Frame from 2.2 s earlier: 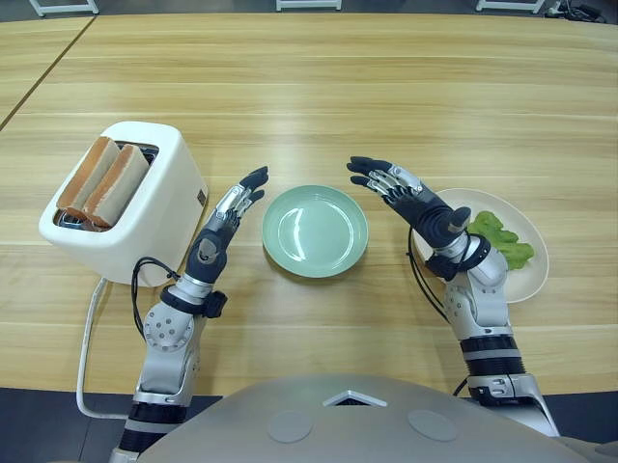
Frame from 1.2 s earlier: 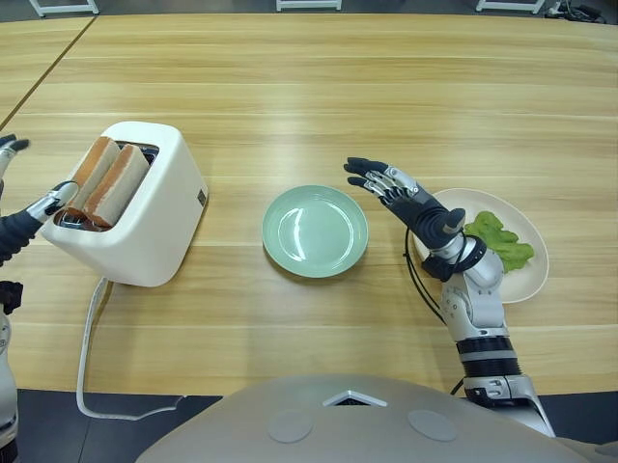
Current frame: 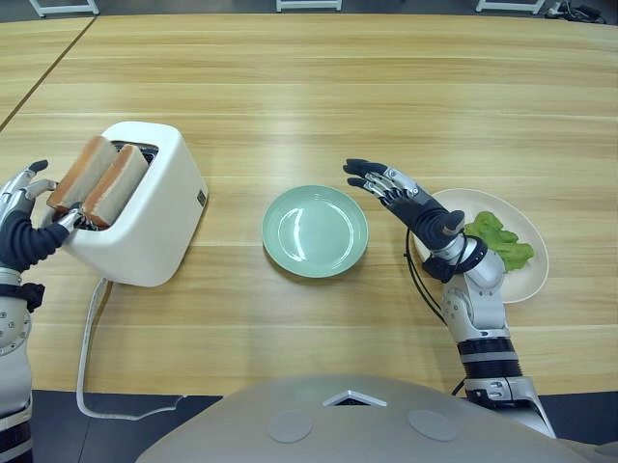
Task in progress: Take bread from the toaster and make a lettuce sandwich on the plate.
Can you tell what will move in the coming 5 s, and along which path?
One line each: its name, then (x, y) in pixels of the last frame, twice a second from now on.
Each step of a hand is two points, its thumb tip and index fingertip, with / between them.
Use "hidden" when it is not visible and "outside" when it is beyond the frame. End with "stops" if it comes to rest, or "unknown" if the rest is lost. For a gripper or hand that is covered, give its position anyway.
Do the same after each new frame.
white bread slice: (86, 177) (43, 135) (83, 127) (249, 171) (302, 209) (310, 219) stops
green lettuce leaf: (492, 246) (492, 246) (492, 246) (492, 246) (492, 246) (492, 246) (492, 246) (491, 247) (489, 249) (481, 245) (424, 224)
green plate: (315, 231) (315, 231) (314, 231) (312, 228) (302, 220) (309, 223) stops
left robot hand: (79, 207)/(56, 185) outside outside (287, 186)/(286, 164) (309, 222)/(315, 202) (328, 250)/(329, 216) (341, 255)/(327, 193) (316, 250)/(311, 182) (297, 256)/(302, 190) (295, 257)/(301, 191) (284, 251)/(293, 185)
right robot hand: (461, 214)/(347, 161) (459, 214)/(345, 162) (454, 211)/(342, 161) (441, 204)/(334, 158) (434, 201)/(329, 157) (433, 200)/(327, 156) (443, 191)/(350, 141) (465, 222)/(428, 170) (474, 250)/(467, 213) (475, 242)/(466, 219) (429, 219)/(416, 200)

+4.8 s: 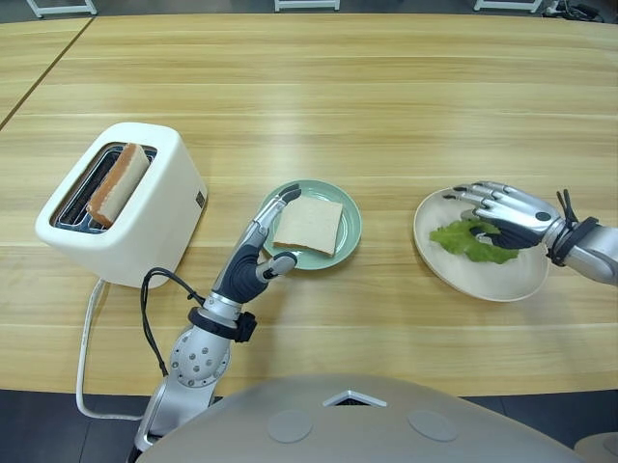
white bread slice: (121, 186) (121, 186) (121, 186) (121, 186) (121, 186) (117, 182) (114, 178) (110, 174) (92, 120) (204, 150) (322, 195)
green lettuce leaf: (474, 239) (349, 201) (321, 201) (316, 210) (312, 219) stops
left robot hand: (294, 257)/(300, 191) (269, 243)/(283, 175) (262, 241)/(277, 172) (260, 243)/(275, 172) (258, 244)/(273, 172) (207, 222)/(211, 166) (156, 200)/(148, 159) (105, 178)/(86, 153) (76, 118)/(53, 89) (188, 152)/(177, 126) (306, 201)/(311, 178)
right robot hand: (474, 233)/(463, 215) (361, 197)/(345, 177) (327, 205)/(305, 178) (314, 223)/(285, 190) (301, 241)/(265, 202) (325, 247)/(290, 198) (350, 253)/(315, 195) (374, 258)/(341, 191) (369, 252)/(337, 184) (356, 242)/(324, 174) (355, 232)/(326, 168)

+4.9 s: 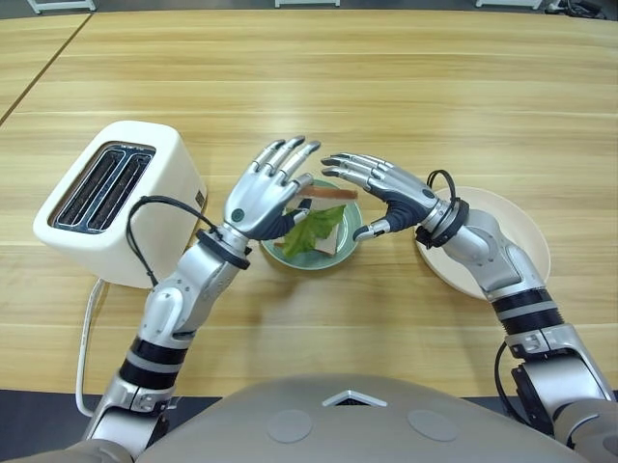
white bread slice: (322, 197) (322, 188) (320, 180) (320, 197) (323, 217) (321, 220) stops
left robot hand: (307, 203)/(312, 179) (302, 197)/(308, 175) (295, 190)/(302, 168) (303, 204)/(312, 186) (310, 250)/(324, 208) (290, 250)/(288, 163) (256, 295)/(259, 266) (261, 304)/(265, 267) (269, 294)/(272, 242) (267, 292)/(270, 238) (266, 291)/(268, 239)
right robot hand: (353, 236)/(323, 172) (362, 215)/(341, 155) (368, 203)/(352, 146) (364, 204)/(346, 147) (362, 205)/(344, 147) (369, 216)/(346, 158) (379, 277)/(367, 257) (349, 262)/(339, 248) (316, 247)/(292, 202) (311, 243)/(283, 189) (315, 259)/(287, 209)

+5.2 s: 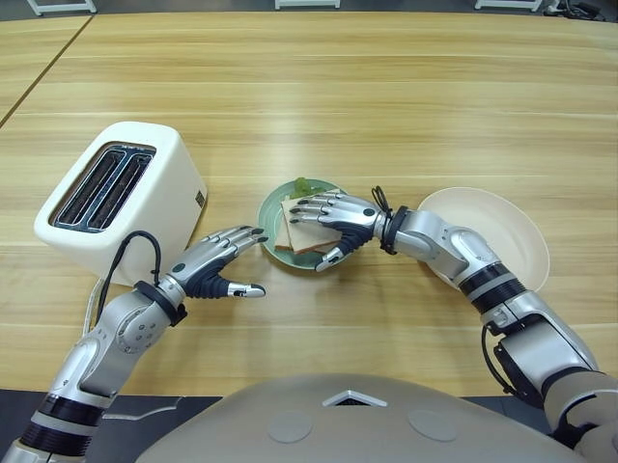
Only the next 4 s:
white bread slice: (309, 224) (309, 220) (310, 216) (310, 216) (310, 216) (309, 199) (307, 181) stops
white bread slice: (317, 223) (319, 218) (321, 213) (321, 213) (321, 213) (318, 195) (316, 177) stops
green lettuce leaf: (314, 210) (315, 206) (317, 203) (317, 203) (317, 203) (314, 186) (311, 168) stops
green plate: (310, 224) (311, 221) (312, 218) (312, 218) (312, 218) (310, 200) (308, 182) stops
left robot hand: (266, 291)/(267, 239) (264, 293)/(266, 241) (263, 294)/(265, 242) (262, 296)/(264, 253) (251, 298)/(254, 291) (267, 258)/(269, 252) (279, 244)/(285, 211) (247, 256)/(276, 180) (187, 252)/(241, 167)
right robot hand: (317, 268)/(290, 220) (313, 256)/(292, 207) (310, 244)/(295, 194) (365, 249)/(343, 205) (380, 290)/(373, 286) (353, 262)/(347, 256) (360, 227)/(338, 198) (422, 198)/(354, 139) (477, 174)/(376, 120)

